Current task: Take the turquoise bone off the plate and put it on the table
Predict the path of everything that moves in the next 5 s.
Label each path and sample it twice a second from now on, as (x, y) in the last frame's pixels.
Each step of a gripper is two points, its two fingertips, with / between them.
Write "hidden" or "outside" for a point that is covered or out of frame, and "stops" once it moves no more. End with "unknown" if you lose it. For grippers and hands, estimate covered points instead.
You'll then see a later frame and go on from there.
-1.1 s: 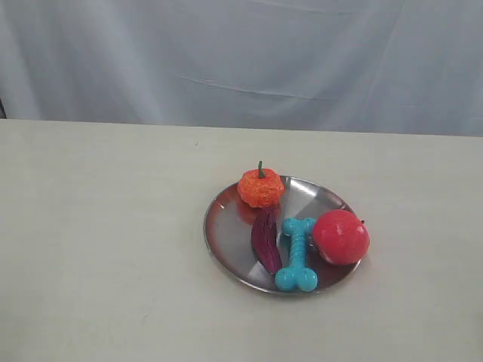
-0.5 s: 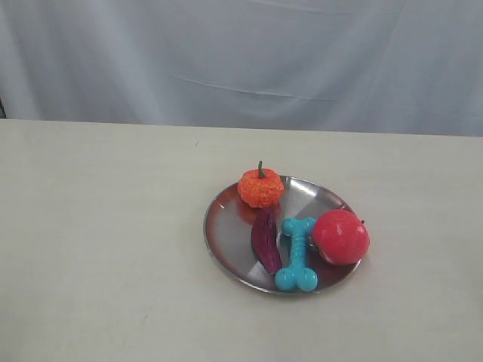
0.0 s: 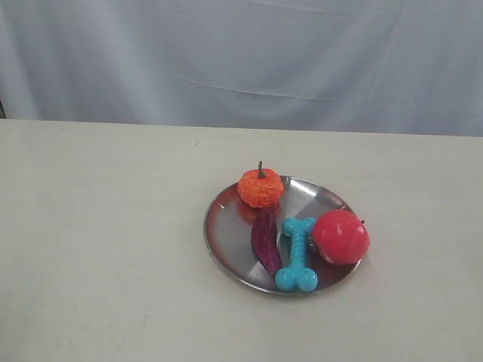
turquoise toy bone: (297, 254) (297, 254) (297, 254) (297, 254) (297, 254) (300, 255) (301, 255) (301, 231) (349, 160) (417, 129) (416, 188)
red toy apple: (340, 237) (340, 237) (340, 237) (340, 237) (341, 237) (345, 226) (318, 199) (288, 179) stops
orange toy pumpkin: (260, 188) (260, 188) (260, 188) (260, 188) (260, 188) (260, 188) (254, 190) (246, 192) stops
robot's right gripper: outside outside (327, 130)/(327, 130) (287, 215)/(315, 203) (267, 252)/(301, 239) (283, 252)/(318, 241) (281, 257)/(315, 247) (285, 250)/(306, 245) (315, 136)/(338, 132) (437, 108)/(464, 108) (423, 200)/(446, 202)

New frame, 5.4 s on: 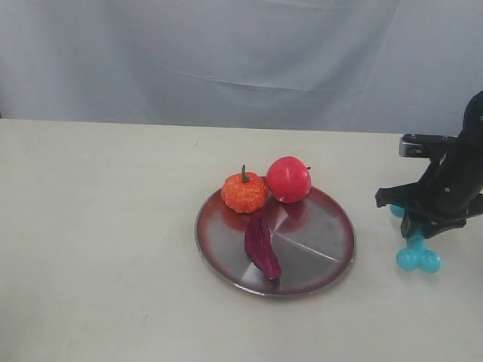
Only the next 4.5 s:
turquoise toy bone: (414, 236) (405, 238) (396, 240) (390, 241) stops
robot's right gripper: (404, 230)/(425, 232) (382, 231)/(429, 234) (458, 114)/(459, 114) outside outside outside outside outside outside outside

